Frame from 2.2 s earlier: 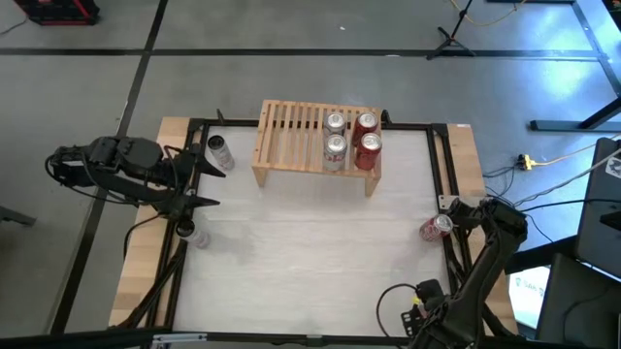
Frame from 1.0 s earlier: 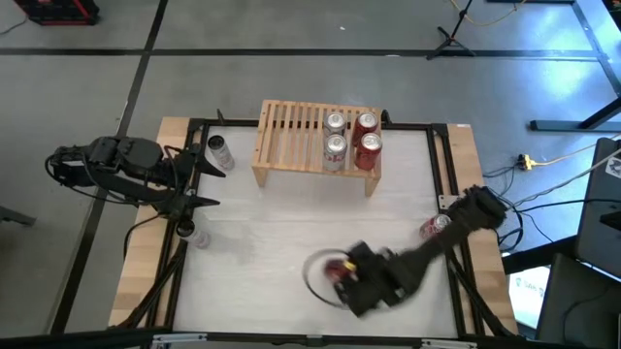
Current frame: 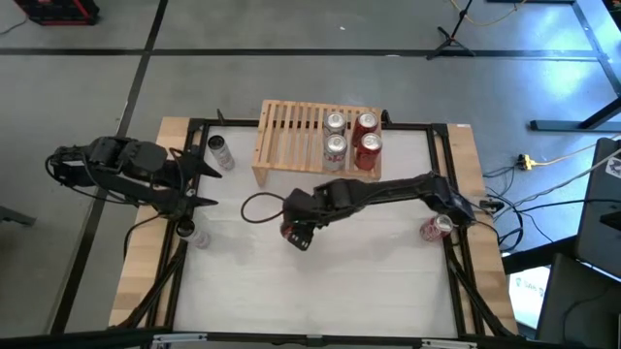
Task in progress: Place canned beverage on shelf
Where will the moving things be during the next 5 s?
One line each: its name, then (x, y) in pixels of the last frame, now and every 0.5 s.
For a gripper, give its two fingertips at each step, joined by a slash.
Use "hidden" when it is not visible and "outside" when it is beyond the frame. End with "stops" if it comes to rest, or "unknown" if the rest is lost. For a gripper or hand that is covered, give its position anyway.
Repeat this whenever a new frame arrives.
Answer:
red soda can: (294, 230) hidden hidden hidden hidden (304, 232) (304, 232) (304, 232) (304, 228) (297, 198) (300, 145)
robot's left gripper: (224, 178)/(220, 203) (224, 178)/(220, 203) (224, 176)/(221, 201) (227, 178)/(224, 203) (256, 190)/(257, 214) (291, 215)/(293, 237) (305, 218)/(306, 241) (308, 219)/(309, 241) (306, 224)/(306, 241) (301, 183)/(300, 202) (303, 129)/(305, 147)
robot's right gripper: (298, 230)/(308, 214) (308, 233)/(318, 218) (304, 234)/(315, 216) (299, 238)/(312, 217) (329, 252)/(338, 226) (354, 277)/(363, 251) (364, 295)/(378, 271) (366, 300)/(380, 277) (364, 296)/(378, 273) (358, 264)/(376, 244) (349, 247)/(369, 229)

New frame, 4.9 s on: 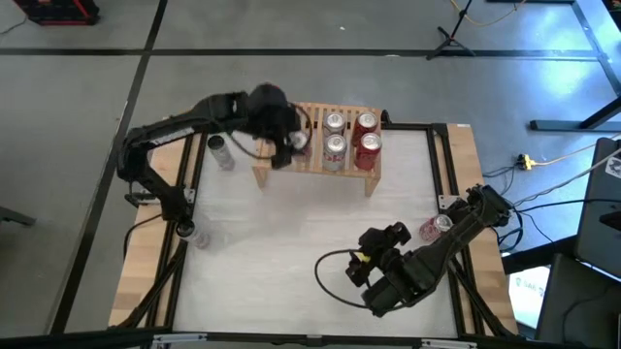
red soda can: (300, 146) (302, 141) (305, 135) stops
robot's left gripper: (301, 134)/(303, 152) (307, 122)/(310, 138) (307, 120)/(311, 137) (310, 118)/(314, 138) (297, 103)/(303, 126) (255, 126)/(263, 148) (245, 137)/(251, 157) (251, 139)/(258, 158) (256, 140)/(264, 159) stops
robot's right gripper: (350, 249)/(370, 231) (348, 246)/(369, 229) (349, 246)/(370, 229) (350, 244)/(371, 227) (357, 243)/(378, 225) (390, 232)/(407, 213) (420, 236)/(434, 216) (434, 240)/(439, 216) (435, 238)/(438, 214) (440, 234)/(442, 210) (441, 238)/(442, 217)

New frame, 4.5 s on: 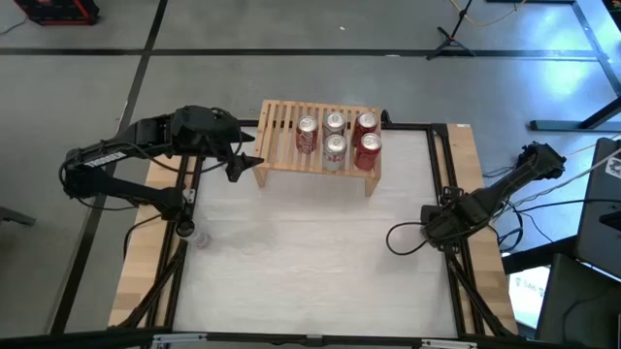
robot's left gripper: (256, 140)/(264, 159) (256, 140)/(264, 160) (256, 140)/(264, 160) (258, 149)/(264, 169) (261, 174)/(265, 196) (262, 198)/(264, 221) (261, 202)/(262, 226) (262, 202)/(262, 226) (281, 204)/(280, 229) (324, 227)/(325, 250) (343, 224)/(345, 247)
robot's right gripper: (440, 234)/(442, 210) (441, 238)/(442, 217) (439, 247)/(440, 227) (421, 248)/(424, 231) (393, 258)/(393, 240) (369, 261)/(372, 243) (348, 254)/(354, 237) (338, 259)/(346, 235) (357, 266)/(363, 239) (387, 276)/(394, 249) (389, 280)/(396, 253)

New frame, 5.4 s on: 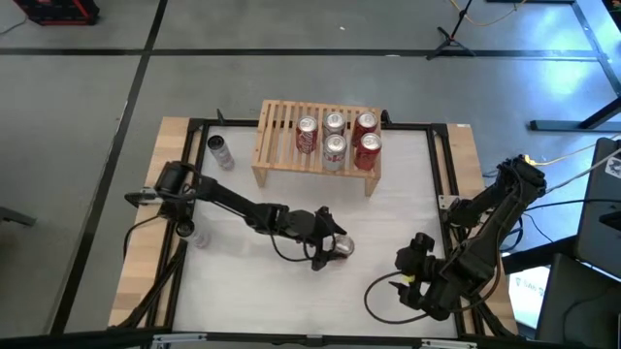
red soda can: (343, 248) (330, 227) (317, 206) (303, 170) (304, 155) stops
robot's left gripper: (347, 234)/(347, 257) (347, 234)/(348, 254) (339, 221)/(342, 238) (298, 152)/(307, 166) (302, 141)/(312, 152) (301, 137)/(312, 148) (301, 136)/(313, 149) (300, 132)/(312, 146) (287, 119)/(298, 135) (228, 124)/(245, 132) (206, 128)/(226, 133)
robot's right gripper: (389, 281)/(397, 255) (389, 281)/(397, 254) (387, 279)/(395, 252) (374, 258)/(387, 235) (370, 250)/(384, 228) (369, 249)/(384, 227) (369, 249)/(384, 227) (369, 249)/(384, 227) (369, 250)/(384, 227) (369, 250)/(383, 228) (365, 235)/(379, 213)

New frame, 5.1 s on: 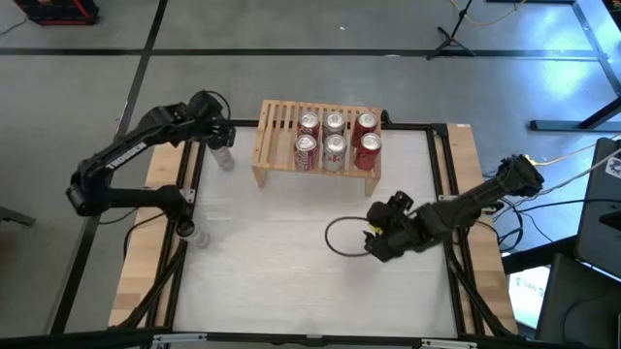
slim silver can with black top: (221, 153) (221, 153) (221, 153) (221, 153) (220, 150) (230, 124) (244, 120) (258, 123) (273, 126) (275, 132) (277, 132)
robot's left gripper: (206, 129)/(226, 134) (204, 138)/(223, 140) (206, 139)/(225, 142) (209, 143)/(227, 147) (212, 145)/(225, 149) (214, 109)/(226, 116) (234, 104)/(244, 112) (256, 104)/(265, 112) (262, 109)/(271, 117) (262, 115)/(271, 123) (265, 115)/(274, 124)
robot's right gripper: (364, 232)/(378, 210) (365, 225)/(375, 201) (365, 223)/(374, 198) (362, 223)/(372, 198) (361, 222)/(370, 198) (359, 222)/(369, 198) stops

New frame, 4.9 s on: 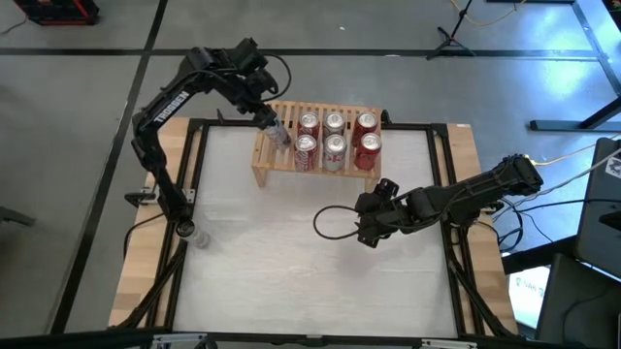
robot's left gripper: (263, 114)/(272, 123) (273, 111)/(282, 120) (276, 111)/(284, 120) (272, 110)/(281, 120) (273, 109)/(284, 120) (276, 109)/(286, 121) (269, 103)/(279, 116) (248, 121)/(256, 135) (224, 165)/(234, 177) (204, 205)/(218, 213) (185, 226)/(203, 233)

